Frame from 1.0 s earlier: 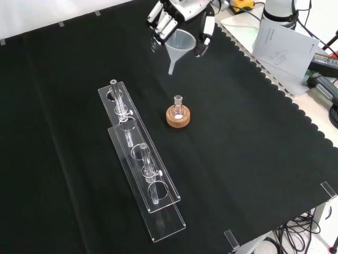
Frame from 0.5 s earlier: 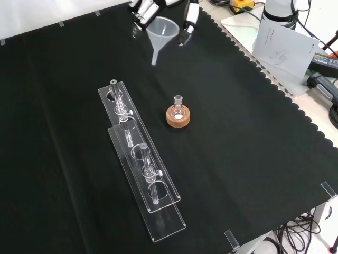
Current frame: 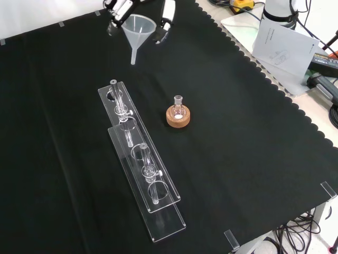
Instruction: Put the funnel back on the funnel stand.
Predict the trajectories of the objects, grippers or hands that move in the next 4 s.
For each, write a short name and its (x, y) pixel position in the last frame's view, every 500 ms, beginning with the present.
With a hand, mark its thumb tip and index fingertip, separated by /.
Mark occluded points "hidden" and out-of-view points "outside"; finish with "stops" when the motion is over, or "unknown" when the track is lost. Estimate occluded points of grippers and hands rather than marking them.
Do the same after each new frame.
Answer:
translucent plastic funnel: (138, 33) (128, 43) (119, 55) (115, 65) (114, 72) (113, 78) (113, 82) (112, 87) (112, 89)
white five-fingered robot hand: (157, 42)/(111, 33) (147, 51)/(101, 44) (139, 63)/(93, 58) (135, 73)/(90, 68) (133, 79)/(90, 75) (134, 83)/(90, 80) (140, 81)/(92, 78) (145, 79)/(94, 75) (149, 77)/(95, 74)

